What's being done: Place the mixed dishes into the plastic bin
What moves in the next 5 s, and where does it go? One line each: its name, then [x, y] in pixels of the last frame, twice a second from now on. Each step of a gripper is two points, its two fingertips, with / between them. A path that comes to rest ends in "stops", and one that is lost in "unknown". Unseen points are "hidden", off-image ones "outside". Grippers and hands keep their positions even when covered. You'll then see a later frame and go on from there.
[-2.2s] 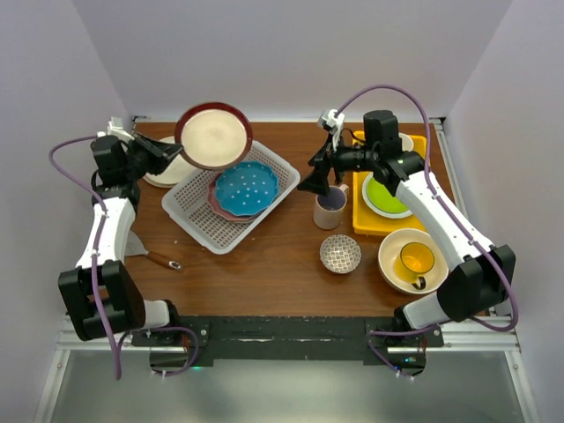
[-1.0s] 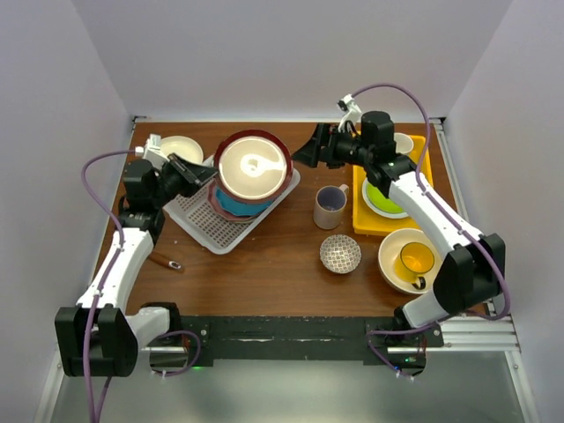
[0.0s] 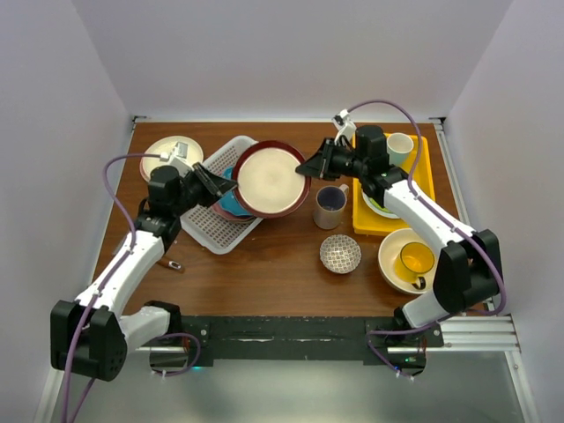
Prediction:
cream plate with dark red rim: [271, 179] [272, 194] [274, 199] [274, 200] [273, 202] [275, 202] [276, 201] [256, 194] [247, 187] [240, 180] [236, 175]
robot's left gripper: [235, 184]/[237, 182] [226, 193]/[243, 187] [221, 196]/[242, 191] [226, 193]/[248, 189] [234, 198]/[251, 196] [245, 201]/[247, 201] [244, 202]/[245, 202] [225, 200]/[226, 199] [216, 195]/[217, 194] [211, 190]/[212, 189] [208, 186]/[209, 185]
robot's right gripper: [298, 170]/[299, 170] [298, 183]/[299, 183] [299, 186]/[300, 186] [299, 186]/[300, 186] [295, 187]/[297, 187] [297, 187]/[298, 187] [298, 186]/[301, 184] [299, 190]/[307, 176] [310, 188]/[319, 171] [315, 189]/[323, 170] [316, 190]/[324, 171]

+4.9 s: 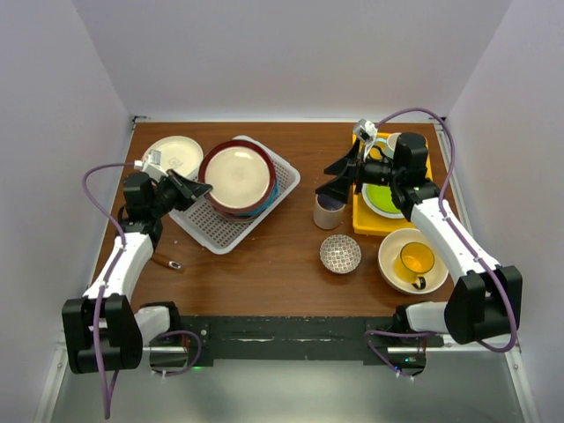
robot's left gripper: [209, 187]/[209, 186] [206, 181]/[207, 181] [208, 185]/[209, 184] [215, 189]/[215, 189] [218, 193]/[219, 192] [214, 193]/[223, 183] [195, 180]/[213, 169] [182, 173]/[206, 163] [171, 170]/[197, 160] [160, 166]/[186, 155] [156, 163]/[182, 151]

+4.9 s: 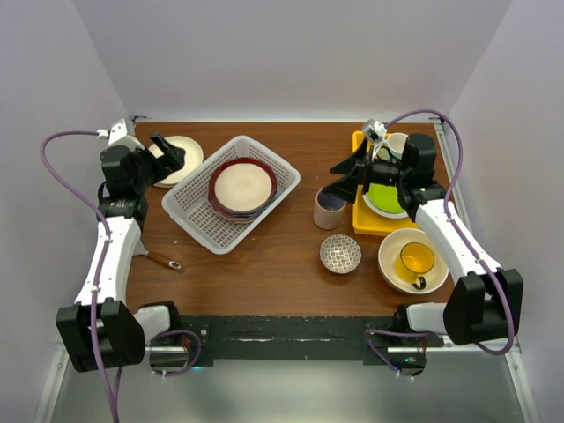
cream plate with bear drawing: [173, 160] [173, 160] [173, 160] [173, 160] [173, 160] [173, 160] [173, 160] [175, 159] [177, 155] [174, 143] [170, 130]
robot's left gripper: [157, 163]/[182, 151] [149, 164]/[171, 148] [145, 174]/[163, 155] [144, 178]/[160, 160] [145, 182]/[161, 165] [146, 184]/[160, 168] [147, 178]/[158, 167] [152, 178]/[157, 172] [156, 174]/[156, 173] [149, 157]/[150, 157] [146, 150]/[146, 149]

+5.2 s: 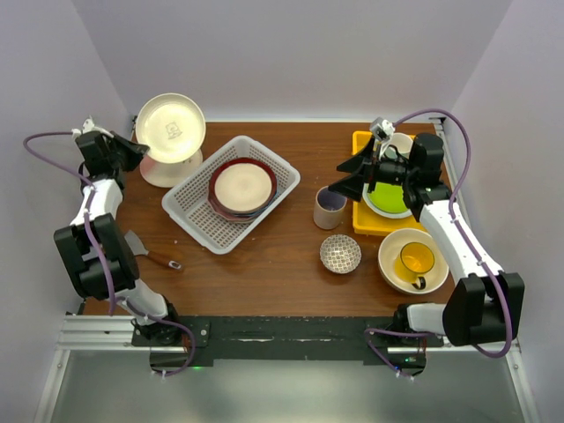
cream plate with bear drawing: [170, 128] [187, 128] [206, 141] [221, 156] [234, 169] [248, 180] [261, 187] [267, 188] [270, 187] [276, 181] [275, 175]
robot's left gripper: [146, 148]/[146, 147] [158, 146]/[158, 145] [177, 154]/[177, 154] [189, 168]/[190, 168] [198, 177]/[199, 177] [215, 183]/[215, 183] [227, 188]/[227, 188] [234, 191]/[234, 191] [233, 193]/[233, 193] [241, 188]/[241, 188] [241, 185]/[242, 185]
robot's right gripper: [329, 186]/[336, 167] [329, 187]/[337, 168] [330, 188]/[338, 168] [326, 183]/[333, 162] [309, 191]/[317, 169] [309, 195]/[320, 174] [308, 191]/[324, 176] [306, 187]/[323, 176] [306, 185]/[324, 172] [297, 186]/[313, 178] [307, 171]/[308, 171]

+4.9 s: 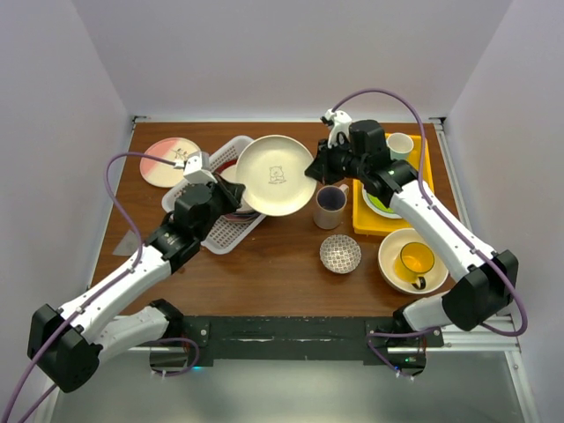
cream plate with bear drawing: [276, 175] [270, 172] [263, 170] [255, 169] [249, 168] [244, 173] [241, 173] [239, 175] stops
robot's left gripper: [241, 185]/[242, 185] [215, 181]/[246, 179] [175, 174]/[213, 175] [160, 188]/[198, 188] [155, 189]/[193, 187] [152, 189]/[190, 187] [152, 189]/[190, 186] [151, 189]/[189, 186] stops
robot's right gripper: [307, 172]/[308, 171] [301, 166]/[302, 165] [294, 160]/[294, 160] [285, 162]/[286, 161] [277, 161]/[278, 161] [271, 165]/[272, 164] [268, 165]/[268, 165] [266, 167]/[266, 167] [261, 169]/[262, 169] [262, 170]/[263, 170] [263, 173]/[266, 172]

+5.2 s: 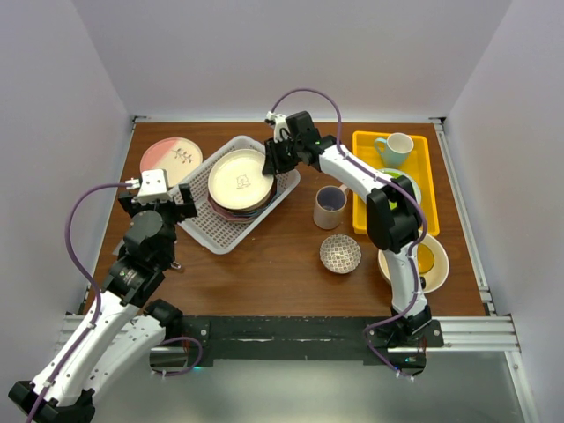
robot's left gripper: [146, 191]/[185, 186] [146, 191]/[185, 186] [146, 191]/[185, 186] [147, 191]/[185, 186] [149, 190]/[186, 186] [153, 190]/[189, 185] [158, 188]/[188, 180] [158, 187]/[182, 173] [155, 183]/[176, 168] [148, 186]/[164, 168] [147, 190]/[162, 171]
robot's right gripper: [263, 173]/[269, 171] [262, 171]/[273, 166] [265, 166]/[281, 157] [277, 171]/[293, 152] [300, 172]/[314, 150] [306, 177]/[318, 155] [307, 179]/[317, 156] [309, 180]/[318, 156] stops

